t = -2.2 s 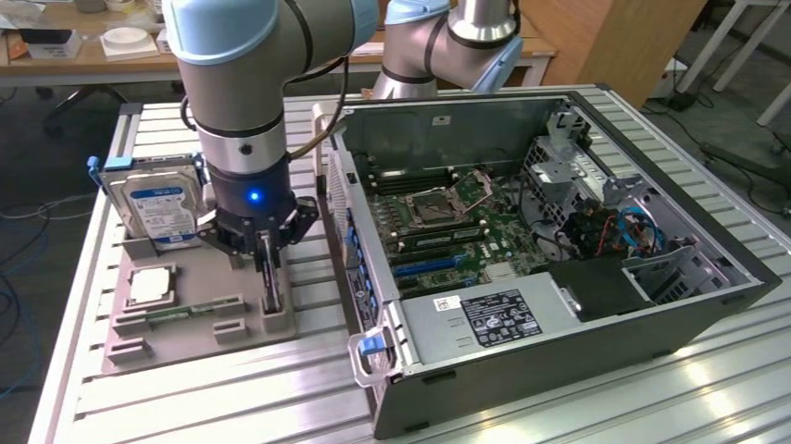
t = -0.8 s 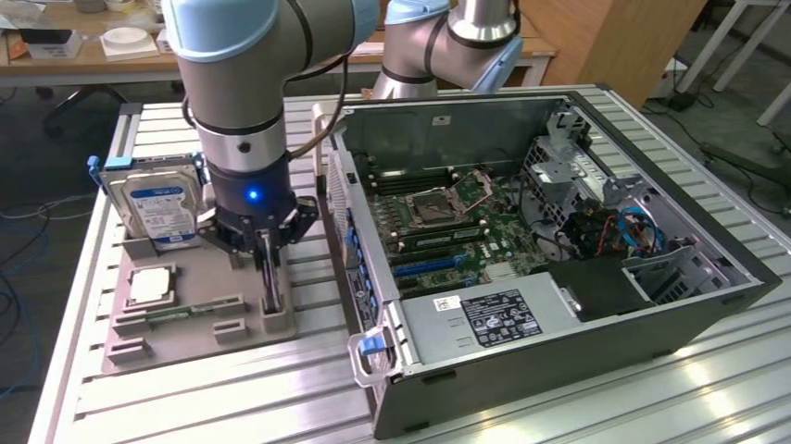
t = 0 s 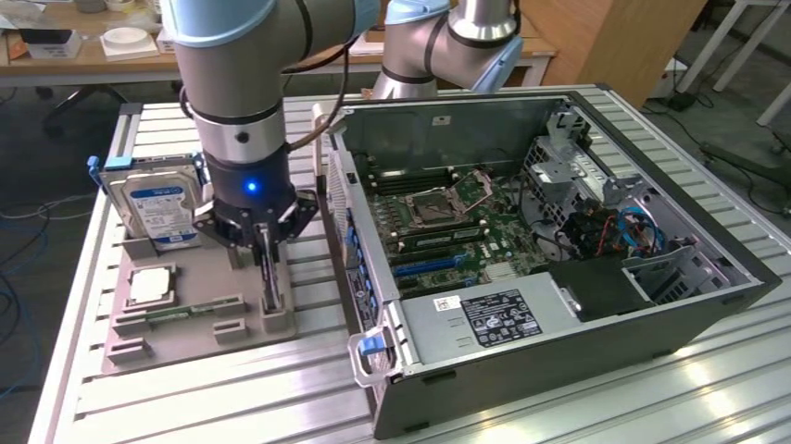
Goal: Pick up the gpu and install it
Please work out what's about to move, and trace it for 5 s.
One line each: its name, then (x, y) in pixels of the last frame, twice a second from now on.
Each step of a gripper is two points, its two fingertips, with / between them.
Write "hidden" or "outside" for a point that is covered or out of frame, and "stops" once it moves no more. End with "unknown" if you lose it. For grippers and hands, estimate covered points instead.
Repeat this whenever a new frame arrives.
graphics card: (267, 258) (266, 254) (265, 250) (265, 245) (264, 243) (263, 242) (263, 242) (263, 241) (263, 238) stops
gripper: (274, 259)/(260, 262) (273, 256)/(259, 258) (273, 252)/(258, 254) (272, 247)/(257, 250) (271, 244)/(256, 246) (271, 243)/(256, 245) (271, 243)/(256, 245) (271, 243)/(256, 245) (270, 239)/(256, 242) stops

